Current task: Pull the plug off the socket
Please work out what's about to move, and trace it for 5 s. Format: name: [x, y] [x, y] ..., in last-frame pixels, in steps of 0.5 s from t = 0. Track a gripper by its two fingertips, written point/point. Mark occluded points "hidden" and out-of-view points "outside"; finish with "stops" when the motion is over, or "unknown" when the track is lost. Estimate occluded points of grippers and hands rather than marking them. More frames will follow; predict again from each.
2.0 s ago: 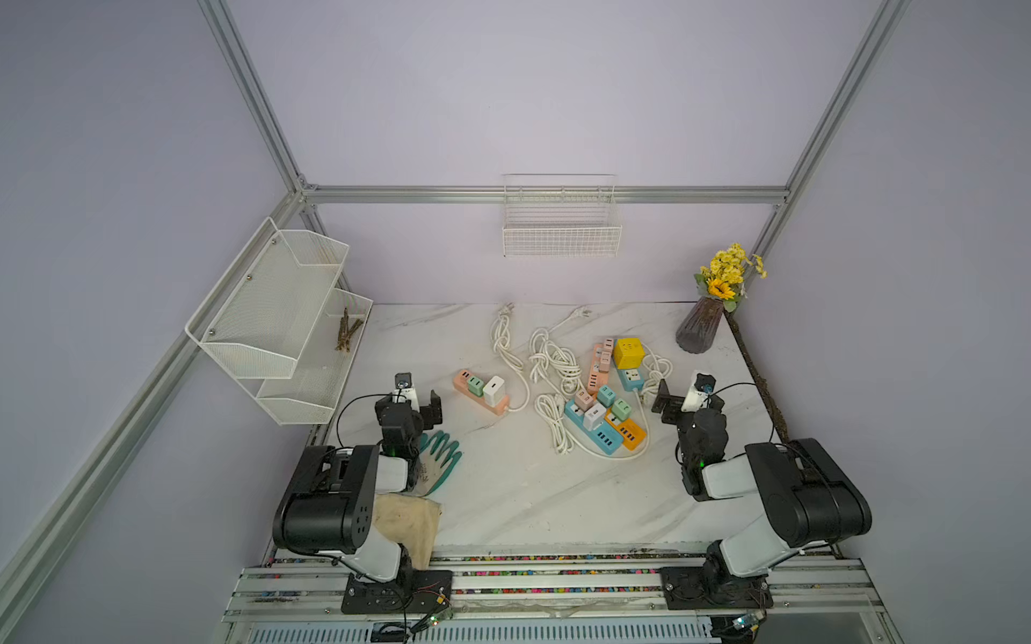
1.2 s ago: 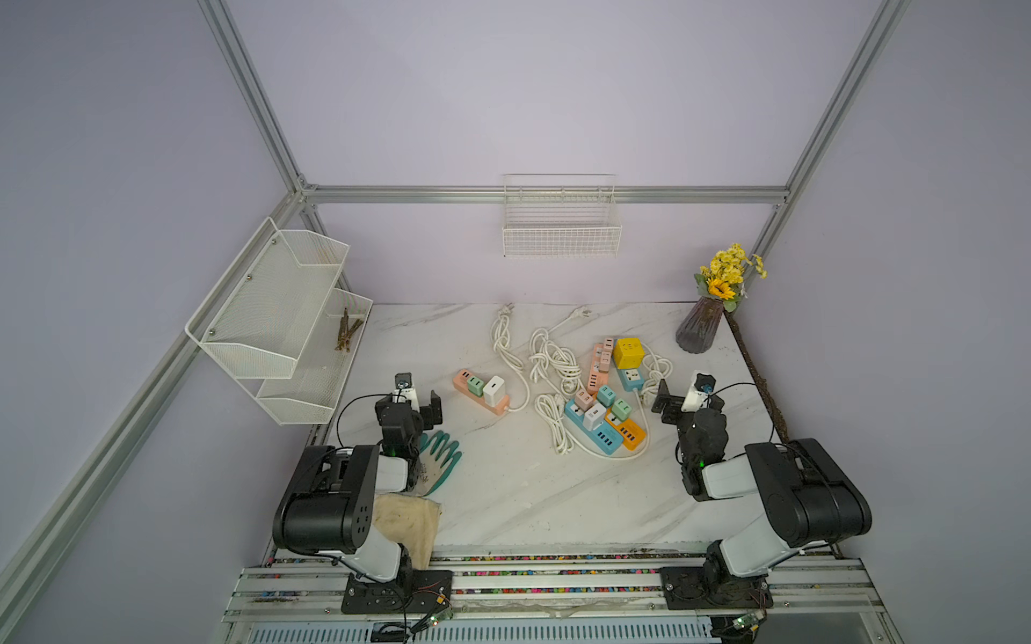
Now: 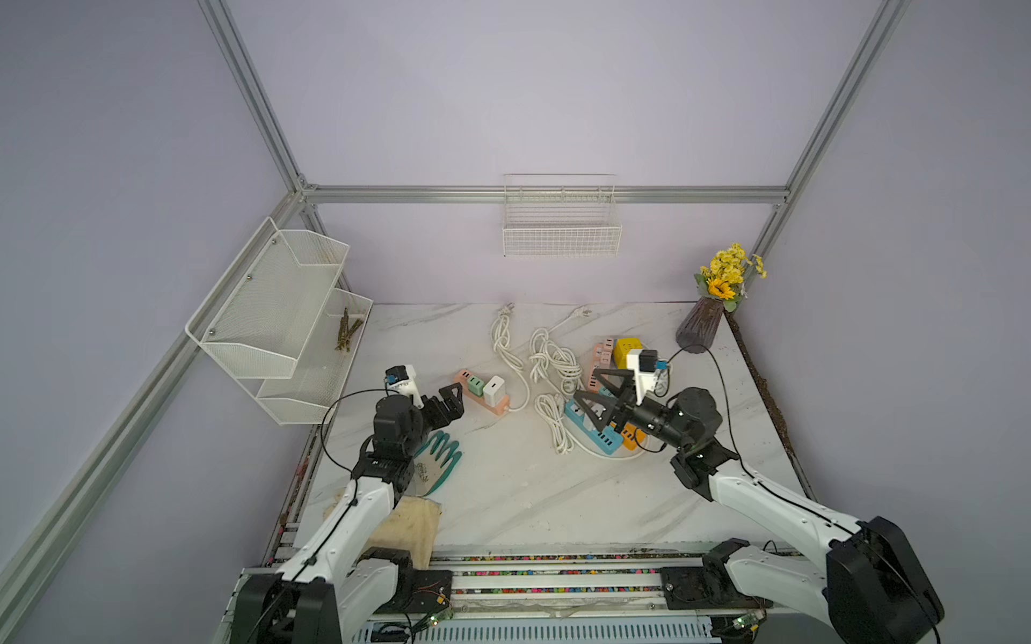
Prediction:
salmon pink power strip: [480, 393] [480, 393] [480, 393] [480, 393] [520, 440] [527, 449] stops
white cube plug adapter: [495, 390] hidden hidden hidden hidden hidden [546, 454] stops
green plug adapter: [477, 385] [477, 385] [477, 385] [477, 385] [522, 433] [528, 443] stops
robot's left gripper: [428, 398]/[460, 386] [423, 416]/[453, 400] [416, 412]/[447, 395] [416, 412]/[447, 395] [445, 420]/[467, 402] [490, 432]/[509, 417] [495, 443]/[513, 429] stops
robot's right gripper: [577, 394]/[595, 373] [482, 408]/[505, 381] [474, 392]/[499, 367] [479, 399]/[493, 384] [526, 447]/[541, 431] [533, 459]/[549, 443] stops

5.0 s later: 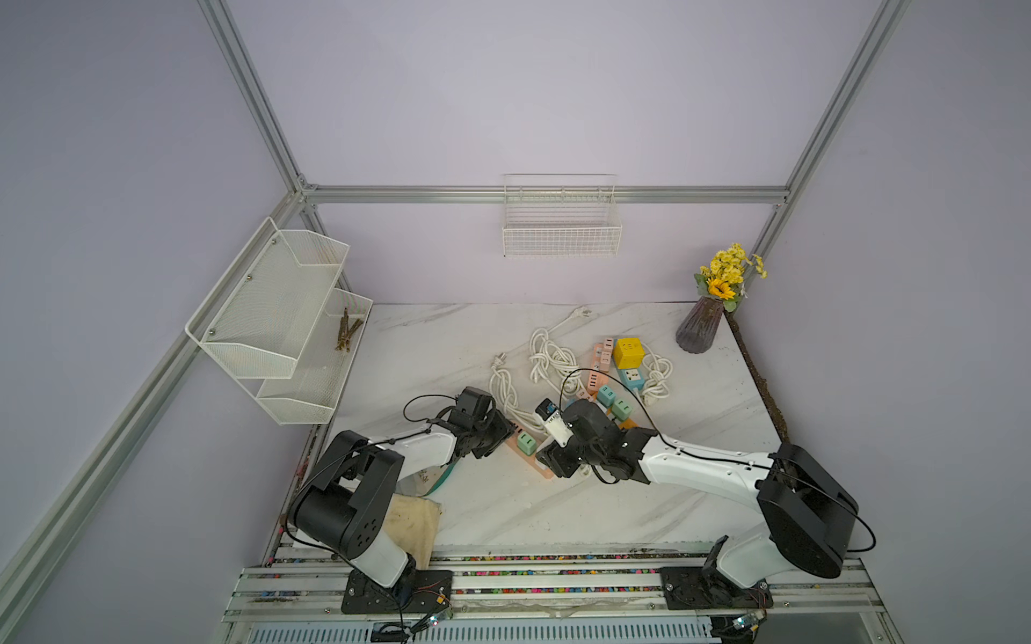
white cube plug adapter: [544, 449] [553, 449] [550, 451] [549, 452] [521, 473] [477, 489] [466, 499] stops
robot's left gripper: [500, 440]/[513, 428] [500, 438]/[512, 425] [498, 437]/[511, 425] [475, 430]/[490, 417] [452, 409]/[484, 401] [404, 414]/[440, 398] [389, 422]/[424, 400] [431, 411]/[463, 401] [476, 415]/[491, 407] [482, 440]/[498, 428] [493, 450]/[509, 438]
robot's right gripper: [537, 458]/[552, 442] [544, 455]/[561, 439] [538, 466]/[553, 448] [539, 461]/[554, 444] [527, 467]/[534, 450] [468, 486]/[480, 471] [452, 506]/[471, 480] [500, 476]/[519, 441] [522, 457]/[542, 432] [521, 460]/[539, 439] [520, 462]/[533, 446]

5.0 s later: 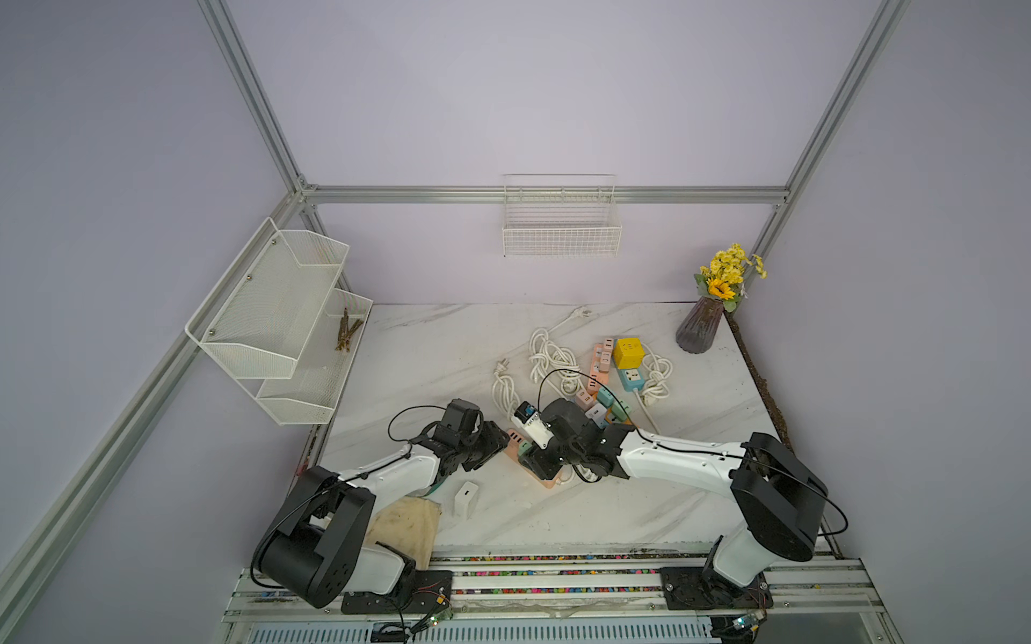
green plug adapter: [528, 451] [528, 452] [529, 450] [532, 446] [530, 449] [525, 451] [518, 451] [491, 465] [473, 470] stops
robot's left gripper: [493, 450]/[509, 438] [500, 449]/[513, 438] [502, 444]/[514, 434] [503, 441]/[514, 431] [505, 441]/[516, 432] [498, 440]/[511, 431] [457, 416]/[490, 412] [425, 419]/[461, 411] [429, 419]/[465, 412] [452, 413]/[485, 412] [501, 415]/[526, 420]
robot's right gripper: [520, 462]/[533, 446] [520, 460]/[528, 452] [518, 458]/[526, 450] [521, 455]/[529, 448] [525, 450]/[534, 443] [528, 451]/[536, 441] [516, 459]/[519, 452] [488, 470]/[494, 465] [467, 475]/[479, 467] [492, 459]/[509, 438] [586, 409]/[604, 401]

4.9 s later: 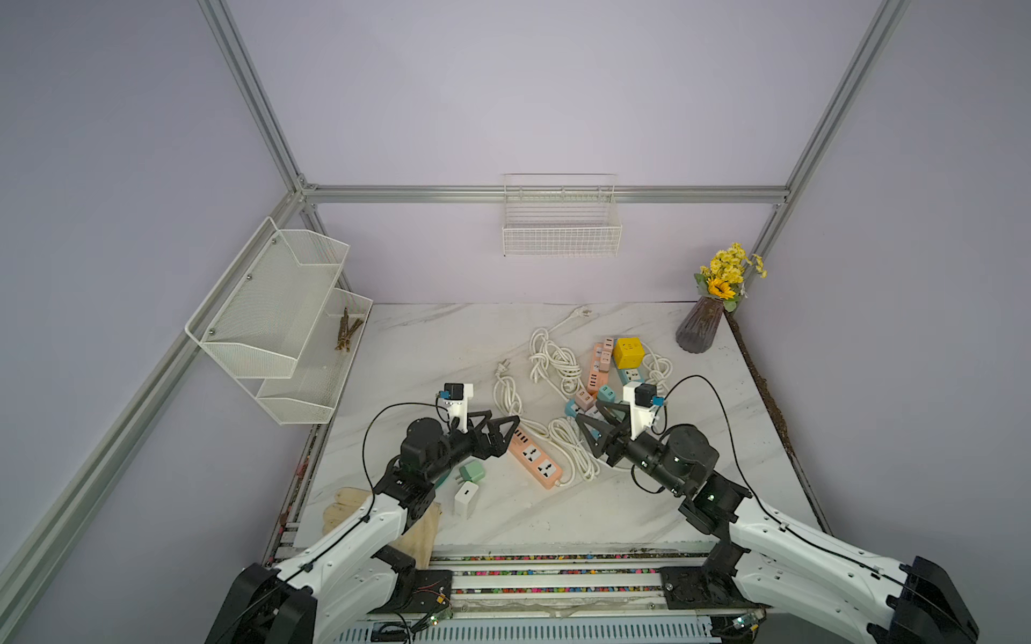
salmon pink power strip: [535, 460] [535, 460] [535, 460] [535, 460] [522, 454] [501, 443] [488, 436] stops
robot's left gripper: [491, 414]/[518, 419] [502, 426]/[532, 426] [509, 457]/[545, 447] [520, 456]/[556, 447] [513, 454]/[536, 449] [455, 403]/[476, 395] [443, 385]/[469, 377] [507, 402]/[536, 402] [485, 400]/[520, 406] [483, 409]/[518, 412] [484, 409]/[519, 412]
robot's right gripper: [575, 419]/[594, 405] [604, 395]/[620, 395] [609, 392]/[624, 393] [607, 393]/[621, 393] [607, 393]/[621, 393] [608, 392]/[622, 393] [607, 393]/[622, 393] [597, 397]/[615, 388] [591, 423]/[613, 410] [582, 420]/[606, 408] [581, 421]/[604, 410]

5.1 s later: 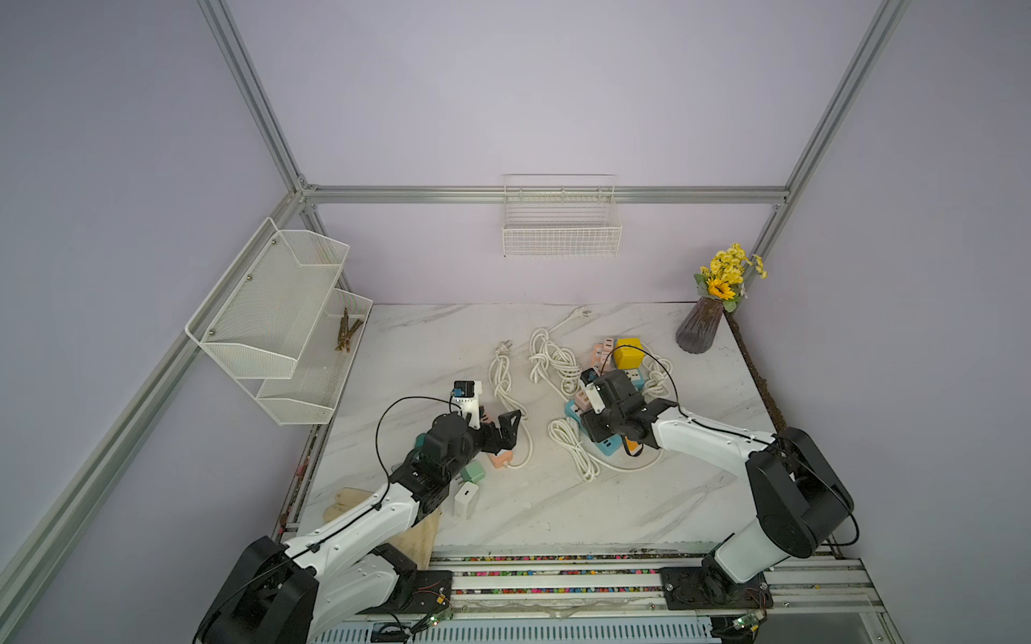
blue power strip: [593, 428] [584, 431] [577, 436] [571, 441] [571, 441] [571, 442] [569, 445] stops
pink plug adapter: [582, 401] [573, 405] [566, 409] [558, 413] stops
robot's left gripper: [484, 409]/[519, 412] [488, 409]/[522, 411] [523, 420]/[538, 415] [532, 428]/[546, 421] [538, 425]/[548, 419] [540, 421]/[548, 417] [540, 419]/[547, 415] [536, 423]/[544, 419] [515, 425]/[527, 419] [536, 436]/[547, 430] [542, 433]/[552, 427]
robot's right gripper: [582, 423]/[601, 413] [566, 430]/[584, 419] [558, 439]/[575, 427] stops

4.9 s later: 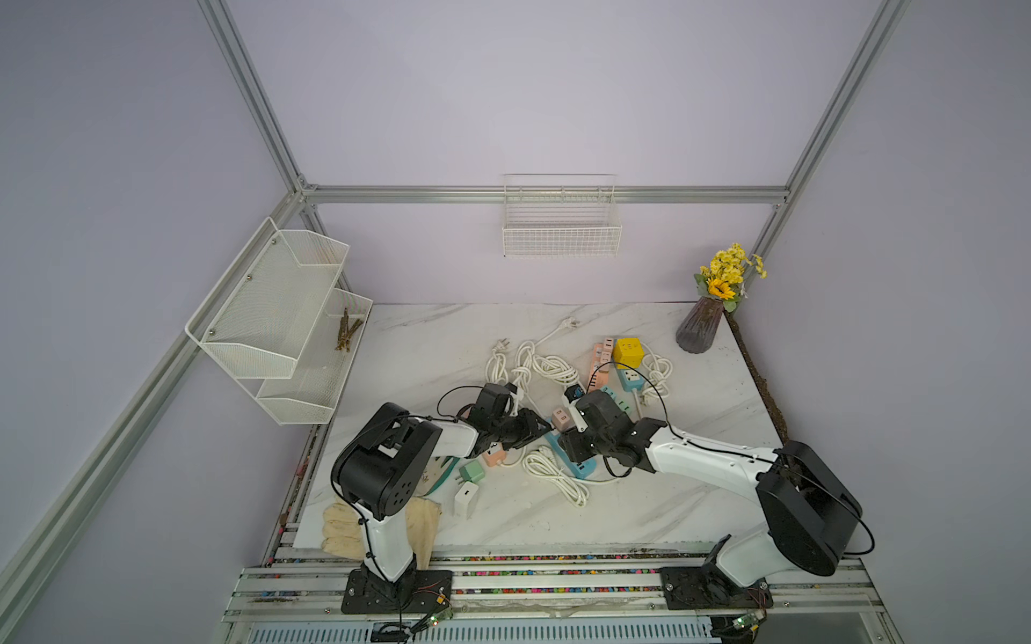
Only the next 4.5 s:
white plug adapter: hidden hidden hidden hidden [551, 454] [520, 490] [494, 507] [485, 508] stops
robot's left gripper: [541, 435]/[551, 428] [540, 430]/[550, 424] [543, 431]/[553, 425] [533, 432]/[546, 428] [471, 399]/[506, 401] [439, 404]/[477, 399] [436, 402]/[475, 396] [441, 400]/[479, 396] [468, 405]/[503, 406] [490, 404]/[521, 408]
robot's right gripper: [559, 442]/[578, 434] [555, 437]/[575, 430] [557, 439]/[577, 431] [568, 426]/[586, 419] [538, 456]/[543, 445] [500, 500]/[508, 483] [489, 511]/[502, 489] [505, 488]/[521, 459] [568, 440]/[590, 419] [563, 427]/[586, 411]

